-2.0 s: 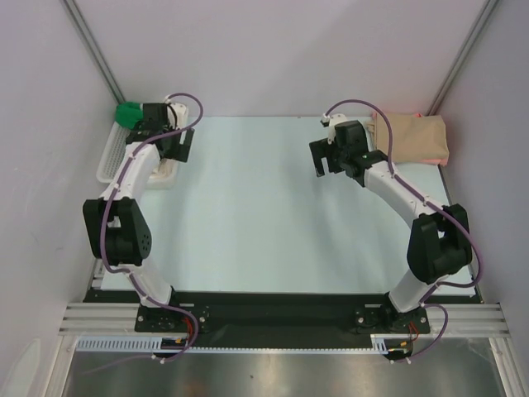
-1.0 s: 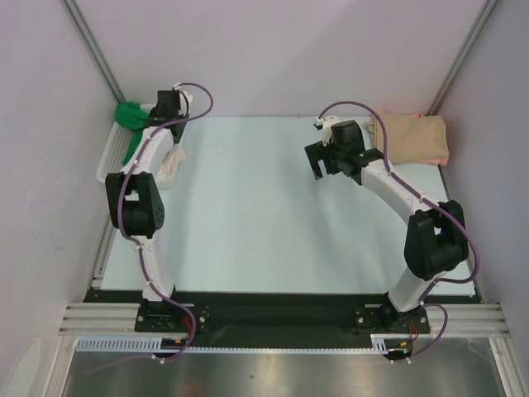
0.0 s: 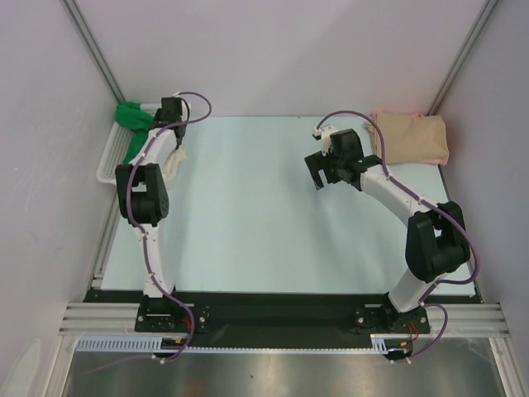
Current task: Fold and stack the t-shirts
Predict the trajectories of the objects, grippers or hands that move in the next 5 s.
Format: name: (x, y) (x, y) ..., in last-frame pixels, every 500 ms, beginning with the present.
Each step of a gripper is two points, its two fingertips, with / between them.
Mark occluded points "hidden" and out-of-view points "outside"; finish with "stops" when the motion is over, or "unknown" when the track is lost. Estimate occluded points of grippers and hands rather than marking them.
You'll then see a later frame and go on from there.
green t-shirt: (139, 131) (139, 131) (137, 130) (150, 129) (181, 130) (208, 137) (282, 172) (298, 210) (298, 220) stops
white plastic basket: (141, 146) (141, 146) (139, 144) (150, 145) (176, 152) (189, 155) (185, 155) (184, 155) (180, 151) (166, 146) (143, 139)
cream t-shirt: (160, 157) (160, 157) (158, 156) (168, 157) (190, 163) (197, 167) hidden (193, 167) (192, 160) (179, 152) (155, 146)
robot's left gripper: (153, 137)/(168, 143) (144, 140)/(159, 145) (142, 143)/(142, 143) (170, 140)/(170, 140) (192, 115)/(192, 115) (198, 33)/(198, 33) (267, 25)/(284, 36) (235, 119)/(253, 134) (231, 164)/(244, 177) (209, 153)/(225, 163) (191, 137)/(210, 146)
robot's right gripper: (315, 180)/(339, 169) (313, 182)/(336, 170) (308, 187)/(330, 175) (311, 184)/(333, 171) (310, 183)/(333, 169) (317, 176)/(341, 164) (380, 149)/(409, 150) (369, 155)/(396, 156) (365, 156)/(391, 157) (363, 159)/(389, 159) (356, 161)/(382, 157)

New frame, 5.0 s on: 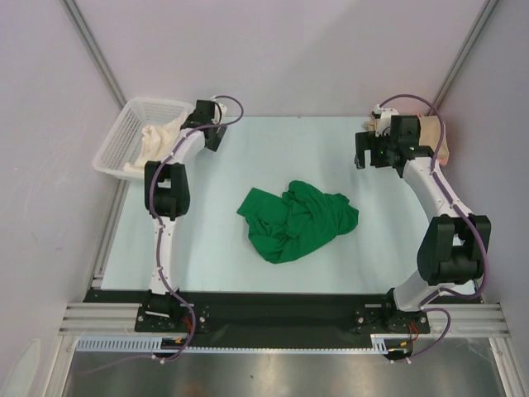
green t-shirt: (298, 220) (298, 220) (298, 220) (298, 220) (298, 220) (298, 220) (296, 209) (290, 176) (287, 183) (303, 225) (303, 225)
robot's left gripper: (191, 137)/(210, 146) (189, 122)/(210, 130) (215, 99)/(239, 111) (218, 110)/(246, 124) (207, 136)/(234, 152) (182, 155)/(211, 156) (184, 159)/(212, 161) (183, 140)/(212, 143) (194, 136)/(222, 142) (201, 163)/(226, 170) (187, 181)/(212, 186)
robot's right gripper: (356, 161)/(382, 157) (343, 165)/(369, 157) (340, 158)/(365, 147) (321, 211)/(337, 191) (324, 228)/(338, 209) (301, 196)/(314, 181) (301, 183)/(301, 183) (283, 102)/(283, 102) (330, 156)/(332, 154) (301, 177)/(314, 157) (263, 175)/(268, 165)

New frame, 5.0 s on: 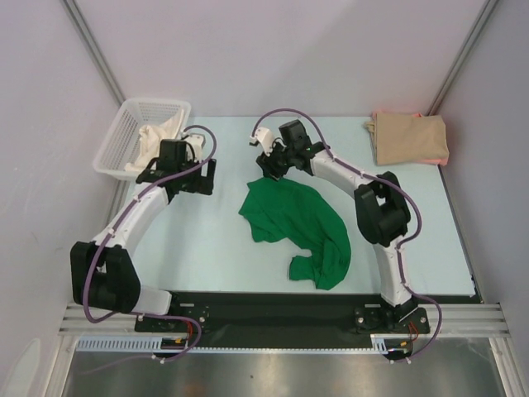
green t-shirt: (303, 225) (303, 225) (303, 225) (303, 225) (303, 225) (303, 223) (303, 221) (303, 219) (304, 209) (306, 192) (291, 169)
robot's left gripper: (187, 181)/(213, 186) (185, 186)/(211, 191) (184, 189)/(210, 194) (184, 189)/(210, 194) (184, 188)/(210, 193) (194, 181)/(217, 186) (235, 184)/(250, 188) (257, 188)/(263, 190) (253, 187)/(253, 187) (248, 132)/(248, 132) (232, 103)/(232, 103)
robot's right gripper: (264, 176)/(270, 165) (245, 179)/(249, 171) (245, 190)/(248, 183) (246, 186)/(247, 184) (248, 184)/(248, 184) (262, 141)/(262, 141) (306, 139)/(306, 139) (318, 142)/(318, 142) (320, 141)/(320, 141) (352, 108)/(352, 108) (364, 86)/(364, 86)

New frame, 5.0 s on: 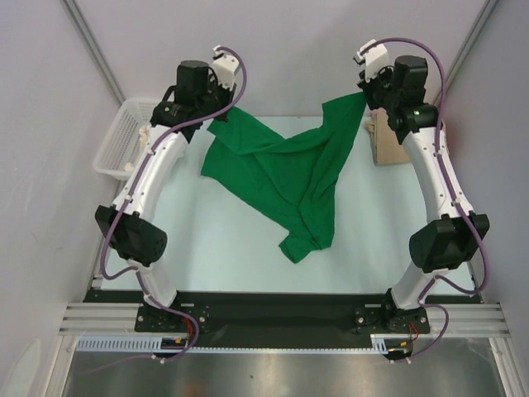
green t-shirt: (290, 168) (296, 180) (294, 186) stops
robot's left gripper: (232, 105)/(232, 105) (244, 130)/(244, 130) (229, 143)/(246, 150) (229, 159)/(239, 159) (237, 163)/(245, 162) (236, 160)/(244, 160) (236, 161)/(243, 161) (238, 163)/(240, 163) (234, 160)/(239, 160) (237, 161)/(240, 161) (236, 159)/(236, 159)
robot's right gripper: (365, 87)/(365, 87) (361, 105)/(361, 105) (348, 122)/(348, 122) (336, 124)/(336, 124) (333, 125)/(333, 125) (333, 126)/(333, 126) (332, 127)/(332, 127) (332, 127)/(332, 127) (330, 128)/(330, 128) (331, 134)/(331, 134) (338, 132)/(338, 132)

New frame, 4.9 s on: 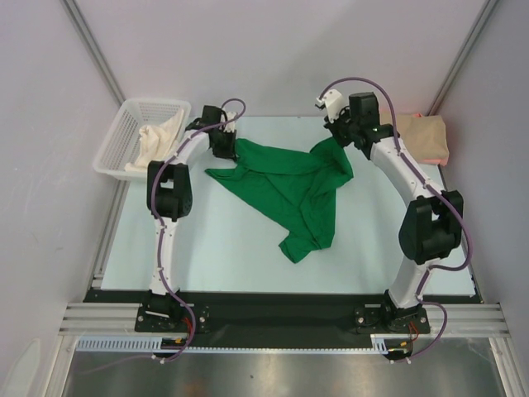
green t-shirt: (293, 188) (295, 180) (298, 153) (301, 150) (296, 166) (302, 150) (313, 123) (313, 187) (299, 228) (294, 226) (291, 200)
robot's left gripper: (236, 160)/(236, 160) (235, 118)/(235, 118) (199, 80)/(199, 80) (160, 59)/(160, 59) (201, 118)/(201, 118) (200, 88)/(200, 88) (148, 80)/(148, 80) (115, 104)/(115, 104) (182, 135)/(182, 135) (211, 155)/(211, 155) (203, 136)/(203, 136)
robot's right gripper: (335, 134)/(335, 134) (367, 111)/(367, 111) (409, 71)/(409, 71) (476, 48)/(476, 48) (398, 105)/(398, 105) (401, 80)/(401, 80) (472, 59)/(472, 59) outside (402, 101)/(402, 101) (351, 116)/(351, 116) (342, 99)/(342, 99)

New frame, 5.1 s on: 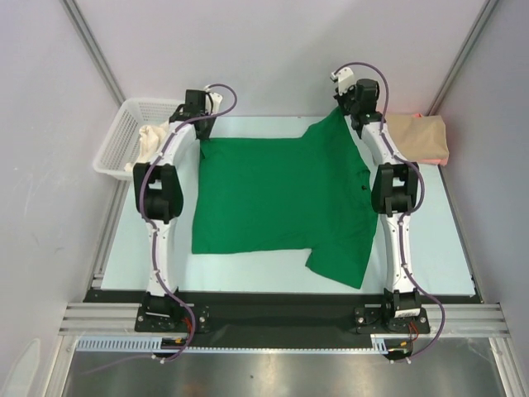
green t-shirt: (290, 197) (290, 196) (291, 199) (291, 210) (291, 214) stops
robot's left gripper: (203, 136)/(203, 136) (203, 130)/(203, 130) (201, 137)/(201, 137) (200, 154)/(200, 154) (200, 178)/(200, 178) (197, 179)/(202, 182) (205, 189)/(209, 191) (205, 196)/(208, 198) (204, 195)/(207, 197) (204, 192)/(206, 193) (204, 184)/(207, 185)
robot's right gripper: (341, 100)/(341, 100) (348, 107)/(348, 107) (362, 118)/(362, 118) (364, 140)/(364, 140) (360, 174)/(360, 174) (345, 194)/(357, 185) (331, 187)/(340, 180) (329, 189)/(335, 184) (321, 201)/(326, 196) (323, 203)/(328, 197) (345, 180)/(352, 177)

